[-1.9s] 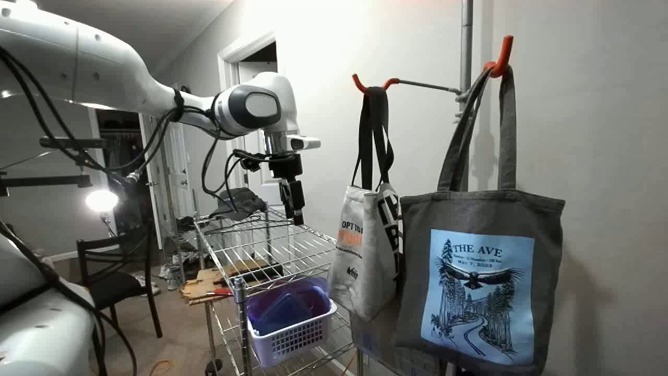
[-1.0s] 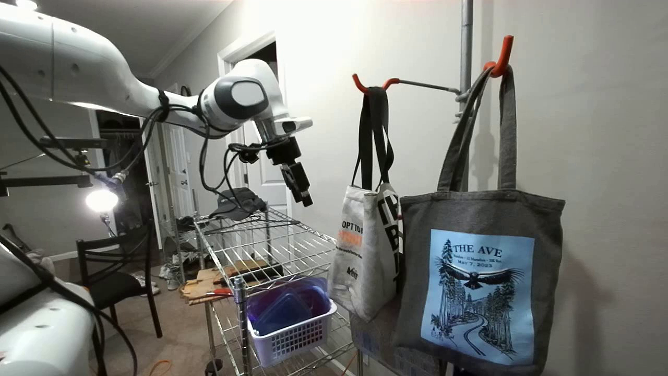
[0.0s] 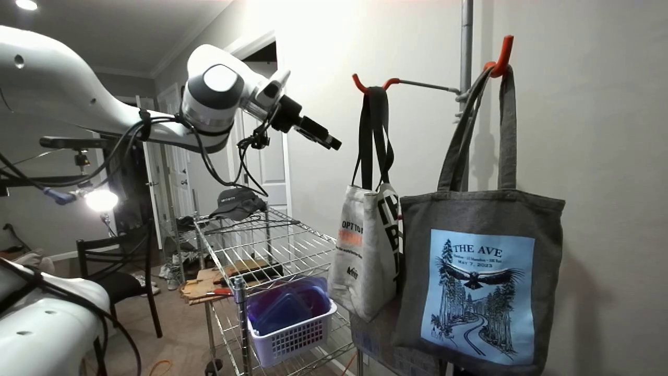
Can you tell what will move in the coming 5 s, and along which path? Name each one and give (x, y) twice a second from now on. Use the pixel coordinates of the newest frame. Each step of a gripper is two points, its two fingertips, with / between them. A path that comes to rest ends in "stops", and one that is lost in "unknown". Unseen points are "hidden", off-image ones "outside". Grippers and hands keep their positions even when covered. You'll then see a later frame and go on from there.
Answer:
white tote bag with black straps: (365, 232) (365, 232) (365, 232) (365, 232) (365, 232) (366, 230) (364, 225) (349, 198) (316, 178) (278, 174) (235, 185)
gripper: (339, 147)/(332, 147) (345, 129)/(339, 129) (356, 116)/(352, 116) (367, 116)/(363, 116) (379, 118)/(376, 118) (378, 116)/(378, 116) (361, 113)/(361, 113) (345, 74)/(345, 74) (324, 38)/(323, 39) (278, 44)/(278, 44) (241, 66)/(241, 67)

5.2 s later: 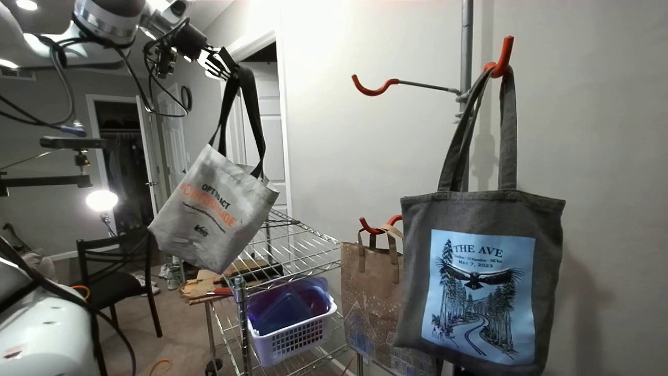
white tote bag with black straps: (217, 191) (235, 207) (249, 209) (258, 214) (262, 218) (274, 238) (276, 244) stops
gripper: (246, 83)/(245, 84) (254, 110)/(254, 111) (284, 111)/(284, 112) (295, 121)/(295, 122) (295, 128)/(292, 131) (286, 141)/(278, 147) (282, 141)/(274, 149) (282, 131)/(276, 140) (307, 133)/(308, 141) (366, 140)/(374, 142) (431, 144)/(430, 137)

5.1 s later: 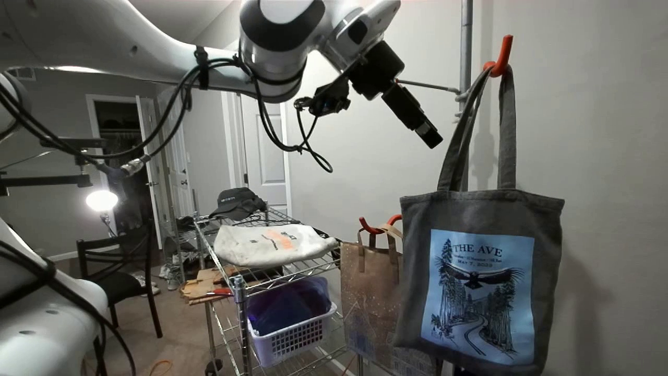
gray tote bag with blue print: (479, 259) (479, 259) (479, 259) (479, 259) (479, 258) (478, 255) (475, 237) (467, 183) (459, 152) (416, 164) (359, 186)
gripper: (437, 143)/(434, 134) (444, 105)/(436, 99) (461, 97)/(452, 91) (481, 97)/(470, 92) (493, 109)/(486, 105) (491, 105)/(490, 105) (477, 68)/(476, 68) outside outside outside (385, 12)/(385, 13)

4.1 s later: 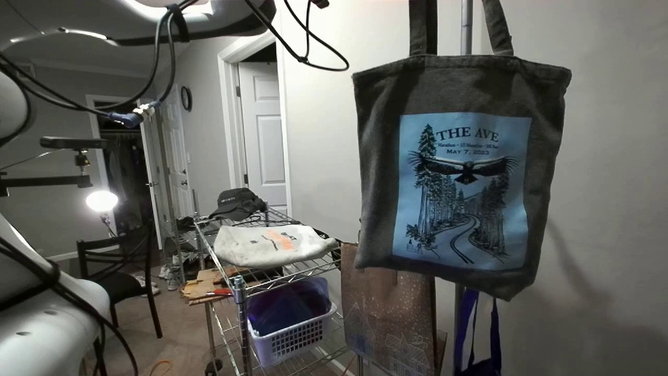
gray tote bag with blue print: (457, 148) (401, 170) (345, 191) (282, 215) (260, 218) (235, 177) (220, 192) (237, 206) (250, 209) (259, 207) (264, 212)
gripper: outside outside (364, 25)/(364, 26) (293, 42)/(294, 43) (260, 42)/(260, 43) (231, 28)/(231, 29) (243, 63)/(242, 64) (257, 93)/(256, 93) (268, 101)/(268, 101) (280, 103)/(280, 103) (290, 118)/(289, 118)

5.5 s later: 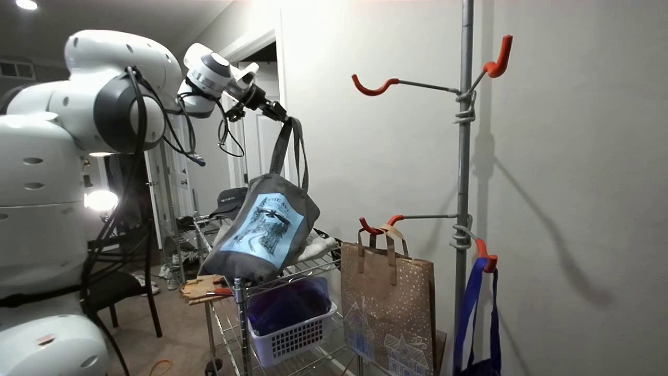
gray tote bag with blue print: (264, 217) (265, 224) (263, 253) stops
gripper: (293, 122)/(291, 123) (290, 130)/(284, 131) (281, 143)/(275, 146) (268, 144)/(263, 148) (272, 158)/(272, 161) (299, 205)/(300, 202) (323, 232)/(323, 219) (343, 237)/(339, 222) (353, 243)/(348, 229) (356, 243)/(352, 229) (362, 240)/(359, 225)

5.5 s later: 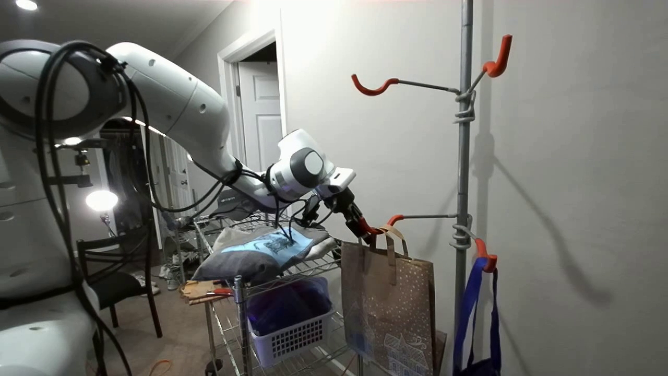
brown paper bag with house print: (389, 309) (386, 311) (385, 300) (370, 288) (367, 291) (351, 280) (334, 265) (323, 240) (312, 215) (295, 182) (276, 146)
gripper: (370, 242)/(368, 231) (371, 240)/(370, 237) (363, 219)/(363, 218) (349, 196)/(349, 196) (338, 204)/(338, 203) (329, 192)/(329, 192) (301, 171)/(300, 171) (286, 148)/(285, 148) (271, 132)/(270, 132) (260, 83)/(259, 84) (255, 60)/(254, 60)

